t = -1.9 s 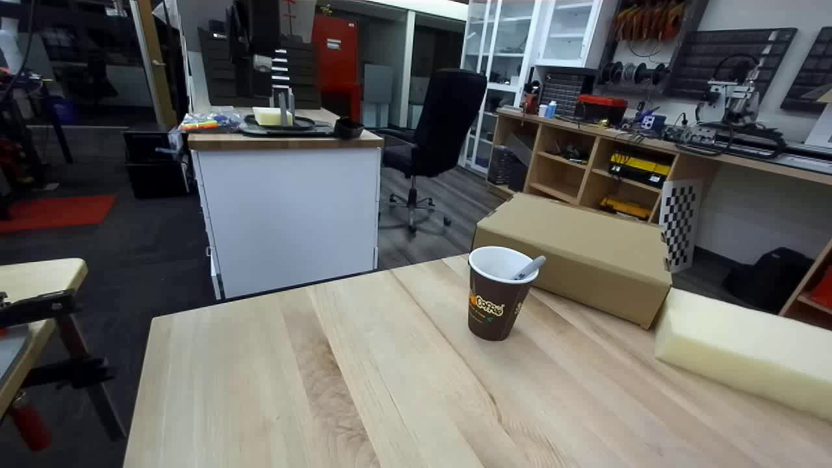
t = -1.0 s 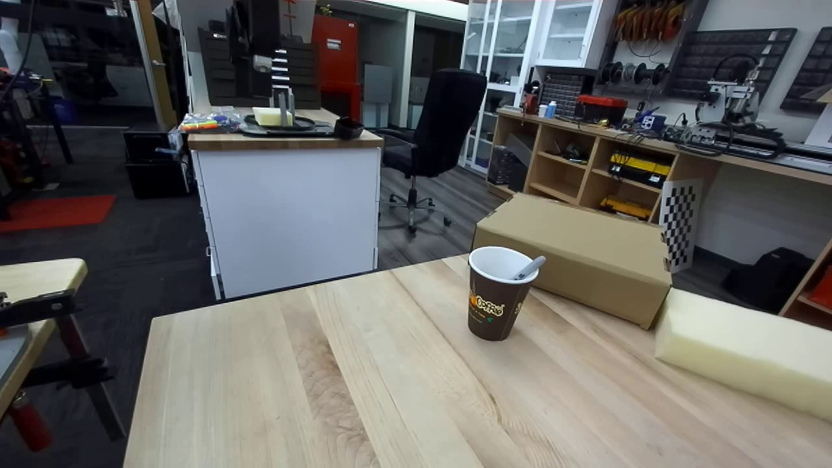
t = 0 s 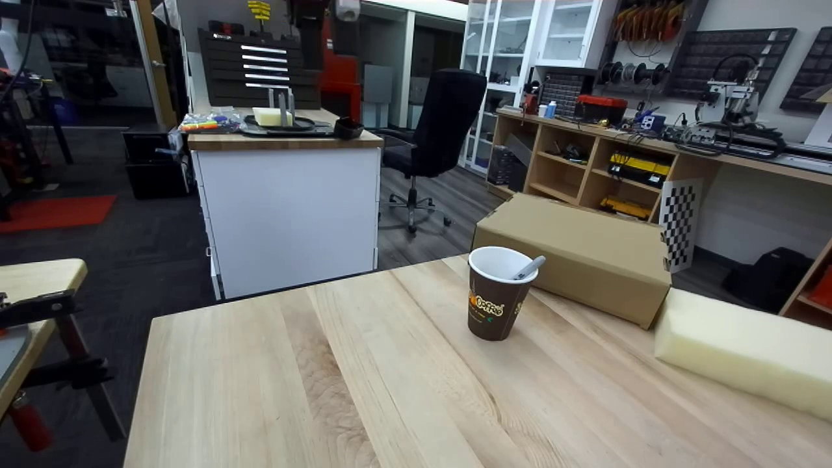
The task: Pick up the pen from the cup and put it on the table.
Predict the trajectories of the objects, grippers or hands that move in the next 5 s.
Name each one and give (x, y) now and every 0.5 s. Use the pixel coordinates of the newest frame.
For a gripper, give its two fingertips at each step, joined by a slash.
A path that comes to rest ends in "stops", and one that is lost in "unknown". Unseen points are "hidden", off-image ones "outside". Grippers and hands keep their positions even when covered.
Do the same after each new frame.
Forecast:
gripper: (345, 57)/(315, 69) (461, 58)/(411, 66) (527, 96)/(471, 92) (603, 133)/(532, 121) (595, 187)/(532, 152) (530, 211)/(485, 172) (512, 259)/(471, 217) (542, 271)/(494, 233) (564, 252)/(511, 219) (568, 262)/(514, 227) (577, 264)/(521, 229)

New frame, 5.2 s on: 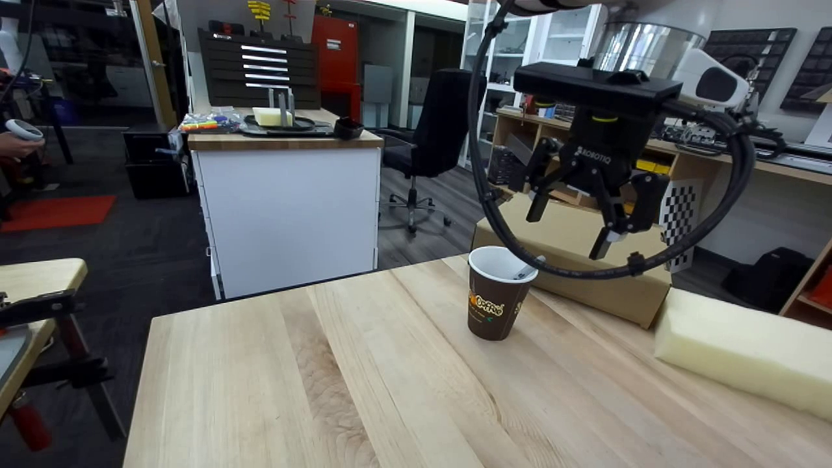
gripper: (591, 256)/(534, 223) (599, 274)/(546, 237) (588, 286)/(546, 251) (581, 279)/(540, 242) (575, 287)/(533, 246) (560, 284)/(541, 264) (542, 272)/(541, 270) (547, 277)/(526, 254) (536, 269)/(530, 263) (537, 267)/(532, 261) (534, 257)/(529, 251)

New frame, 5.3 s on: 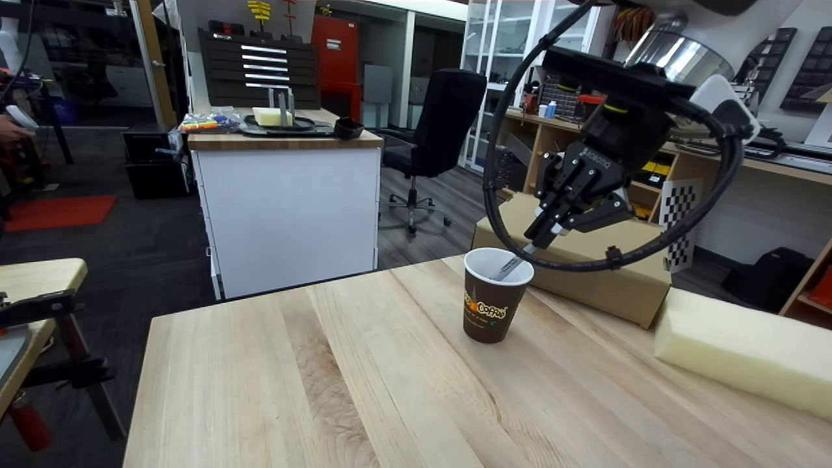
gray pen with black cap: (507, 269) (510, 245) (516, 218) (537, 174) (558, 130) (558, 121) (531, 125) (490, 135) (434, 153) (334, 196) (255, 253)
gripper: (536, 246)/(531, 240) (537, 218)/(532, 213) (543, 185)/(538, 181) (575, 131)/(569, 129) (568, 90)/(564, 89) (565, 81)/(562, 81) (554, 78)/(551, 77) (505, 91)/(504, 89) (440, 109)/(442, 107) (340, 146)/(346, 144) (204, 193)/(216, 191)

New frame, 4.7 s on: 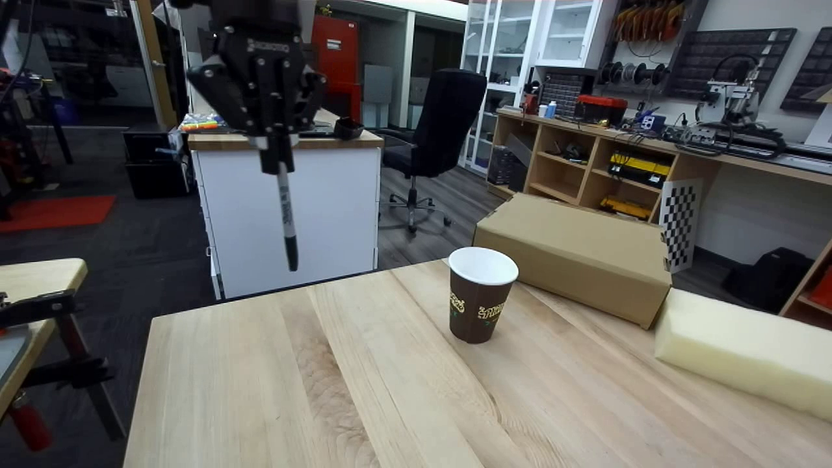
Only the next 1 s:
gray pen with black cap: (287, 216) (229, 284) (220, 328)
gripper: (276, 171)/(286, 169) (190, 165)/(220, 162) (183, 163)/(225, 159)

